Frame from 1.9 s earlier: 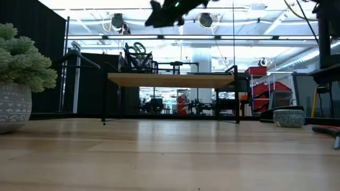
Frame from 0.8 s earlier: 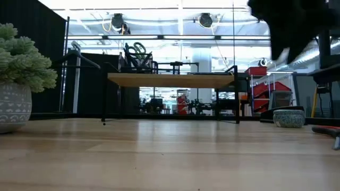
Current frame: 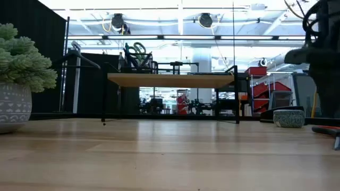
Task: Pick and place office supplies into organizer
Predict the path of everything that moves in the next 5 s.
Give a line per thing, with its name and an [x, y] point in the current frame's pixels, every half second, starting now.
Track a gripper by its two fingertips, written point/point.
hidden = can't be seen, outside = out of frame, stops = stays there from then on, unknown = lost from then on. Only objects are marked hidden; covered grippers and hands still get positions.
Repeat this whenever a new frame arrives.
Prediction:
red and black scissors: [332, 134] [329, 133] [326, 132] [324, 132] [322, 131] [321, 131] [317, 128] [291, 109] [232, 67] [174, 24] [157, 22]
right gripper: [325, 118]/[334, 121] [326, 129]/[333, 131] [322, 128]/[328, 129] [320, 127]/[325, 128] [315, 125]/[325, 127] [311, 127]/[335, 130] [310, 124]/[322, 126] [279, 104]/[290, 105] [225, 57]/[233, 60] [172, 11]/[176, 14] [155, 8]/[159, 12]

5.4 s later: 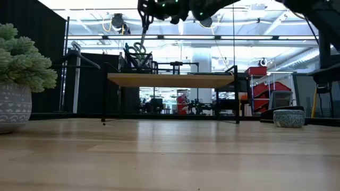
red and black scissors: [144, 20] [144, 40] [143, 49] [142, 51] [139, 53] [137, 53] stops
left gripper: outside outside outside outside outside outside outside outside [67, 16]/[95, 20] [34, 39]/[57, 44] [5, 65]/[24, 68]
right gripper: [142, 6]/[145, 10] [138, 29]/[143, 32] [139, 39]/[145, 41] [137, 42]/[146, 44] [134, 42]/[147, 43] [135, 30]/[148, 32] [156, 14]/[163, 16] [194, 3]/[196, 5] [177, 28]/[180, 35] [156, 39]/[159, 50] [131, 60]/[137, 70]

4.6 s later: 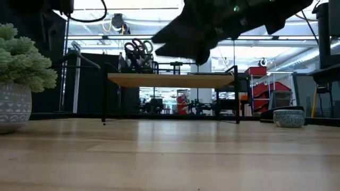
succulent in patterned pot: [11, 80] [11, 80] [14, 79] [17, 79] [30, 78] [57, 80] [94, 87] [116, 91] [127, 94] [134, 94] [132, 95]
left gripper: [25, 45]/[48, 50] [0, 70]/[19, 72] [0, 78]/[12, 79] [0, 85]/[5, 86] [0, 92]/[9, 93] [26, 98]/[37, 99] [71, 101]/[79, 100] [97, 102]/[103, 101] [109, 103]/[114, 102] [105, 91]/[112, 91] [99, 74]/[105, 73]
right gripper: [151, 40]/[155, 53] [126, 65]/[133, 75] [105, 74]/[113, 83] [84, 83]/[93, 91] [71, 86]/[84, 93] [85, 95]/[99, 99] [115, 104]/[123, 106] [135, 108]/[140, 108] [146, 111]/[150, 110] [158, 102]/[161, 101] [142, 100]/[150, 100]

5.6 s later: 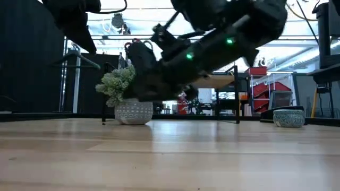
left gripper: [92, 54]/[96, 52] [93, 54]/[96, 52] [93, 55]/[97, 52] [94, 54]/[97, 52] [95, 54]/[98, 51] [95, 54]/[98, 51] [95, 54]/[99, 51] [95, 54]/[99, 51] [95, 54]/[99, 51] [96, 54]/[99, 51] [102, 50]/[106, 46]
right gripper: [123, 96]/[136, 99] [127, 100]/[139, 102] [130, 103]/[142, 104] [130, 101]/[142, 102] [129, 98]/[141, 99] [127, 100]/[139, 102] [125, 103]/[137, 105] [123, 105]/[135, 107] [124, 107]/[135, 109] [134, 101]/[140, 102] [217, 59]/[225, 64]

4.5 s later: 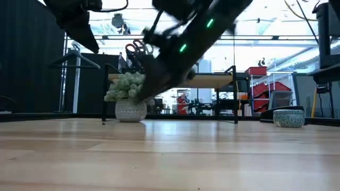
black stapler: [283, 115] [283, 115] [283, 115] [283, 115] [283, 115] [283, 115] [283, 115] [283, 115] [281, 115] [280, 108] [277, 91]
left gripper: [96, 54]/[99, 51] [102, 50]/[106, 46] stops
right gripper: [134, 101]/[140, 102] [217, 59]/[225, 64] [255, 71]/[265, 74] [272, 91]/[284, 93] [278, 103]/[291, 104] [271, 105]/[285, 104] [271, 97]/[288, 93] [276, 107]/[291, 105] [279, 111]/[291, 110] [281, 107]/[290, 106] [281, 91]/[290, 89]

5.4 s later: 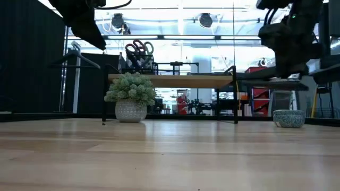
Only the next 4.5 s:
black stapler: [276, 77] [253, 93] [230, 109] [222, 116] [223, 116] [221, 116] [218, 115] [215, 115] stops
right gripper: [282, 77]/[289, 75] [256, 91]/[267, 90] [230, 104]/[246, 104] [225, 101]/[239, 103] [234, 88]/[242, 91] [234, 100]/[241, 102] [230, 107]/[236, 109] [222, 107]/[228, 108] [219, 107]/[225, 109] [210, 126]/[217, 127]

